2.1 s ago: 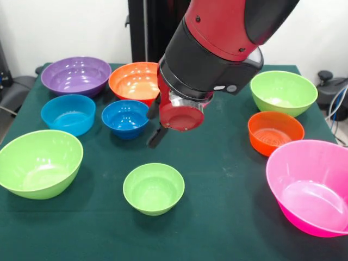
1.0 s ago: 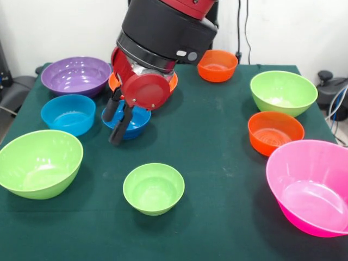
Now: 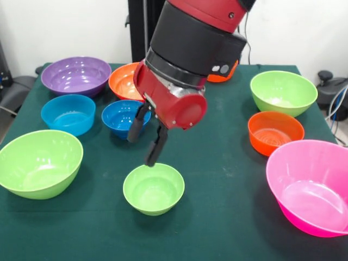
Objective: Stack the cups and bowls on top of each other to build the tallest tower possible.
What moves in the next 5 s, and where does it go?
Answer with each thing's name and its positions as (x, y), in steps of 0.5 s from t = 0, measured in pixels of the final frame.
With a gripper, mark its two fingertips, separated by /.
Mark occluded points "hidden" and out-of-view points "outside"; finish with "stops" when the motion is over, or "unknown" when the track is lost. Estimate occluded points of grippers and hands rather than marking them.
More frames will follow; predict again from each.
robot gripper: (132, 140)/(149, 165) (125, 158)/(150, 180) (113, 165)/(144, 183) (107, 163)/(142, 176) (128, 156)/(163, 165) (143, 144)/(176, 151) (144, 130)/(174, 135) (144, 121)/(173, 125) (162, 116)/(190, 120) (197, 115)/(223, 117) (202, 117)/(229, 120)

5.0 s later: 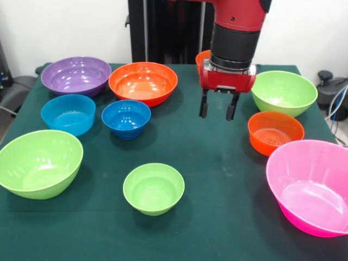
robot gripper: (202, 117)/(229, 120) (204, 121)/(232, 124) (203, 122)/(231, 125) (198, 120)/(226, 123) (213, 121)/(242, 123) (262, 136)/(295, 138) (296, 153)/(331, 154) (307, 159)/(342, 160) (314, 151)/(345, 152) (333, 137)/(347, 138) (346, 125)/(347, 126)

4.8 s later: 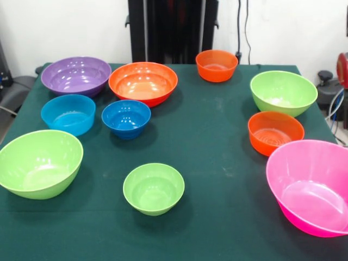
small orange plastic bowl: (276, 134) (276, 134) (276, 134) (276, 134) (276, 134) (276, 134) (276, 134) (276, 134) (273, 135) (270, 136) (268, 136)
robot gripper: (347, 128)/(347, 129) (344, 121)/(347, 122) (334, 119)/(347, 120) (326, 116)/(347, 117) (324, 116)/(347, 117) (319, 121)/(346, 122) (307, 131)/(332, 133) (300, 132)/(325, 134) (295, 131)/(320, 133) (295, 129)/(321, 131) (298, 128)/(325, 129)

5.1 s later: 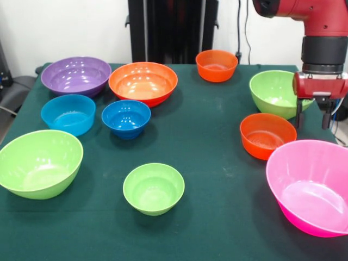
small orange plastic bowl: (268, 136) (268, 136) (268, 136) (268, 136) (268, 136) (268, 136) (270, 136) (274, 136) (278, 136) (274, 137) (264, 140)
robot gripper: (299, 128)/(325, 129) (298, 126)/(325, 126) (303, 121)/(330, 121) (298, 117)/(326, 118) (289, 116)/(317, 117) (285, 116)/(312, 117) (281, 117)/(307, 118) (273, 119)/(299, 121) (269, 121)/(295, 122) (267, 121)/(292, 122) (258, 121)/(282, 123)

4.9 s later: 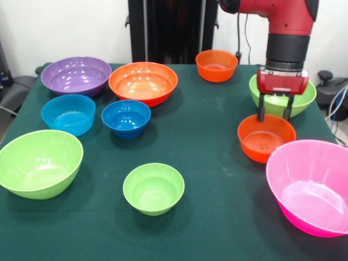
small orange plastic bowl: (266, 139) (253, 143) (246, 144) (244, 146) (241, 147) (240, 148) (239, 152) (239, 154) stops
robot gripper: (260, 121)/(285, 123) (247, 123)/(272, 125) (240, 122)/(266, 125) (239, 127)/(264, 130) (237, 139)/(263, 142) (238, 150)/(265, 153) (237, 154)/(265, 158) (238, 157)/(266, 161) (239, 158)/(267, 162) stops

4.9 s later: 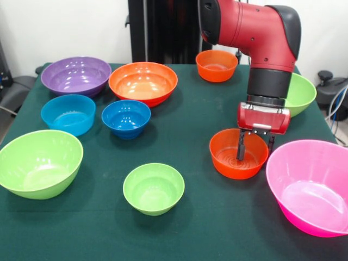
small orange plastic bowl: (239, 154) (226, 154) (220, 151) (218, 144) (219, 128) (218, 109) (209, 97) (166, 93) (138, 94) (142, 100) (152, 109)
robot gripper: (240, 159)/(268, 163) (246, 161)/(256, 163) (242, 158)/(251, 161) (241, 152)/(250, 155) (241, 137)/(250, 140) (238, 120)/(248, 124) (229, 110)/(240, 115) (186, 108)/(197, 114) (157, 110)/(170, 117) (161, 117)/(174, 125) (172, 127)/(185, 136)

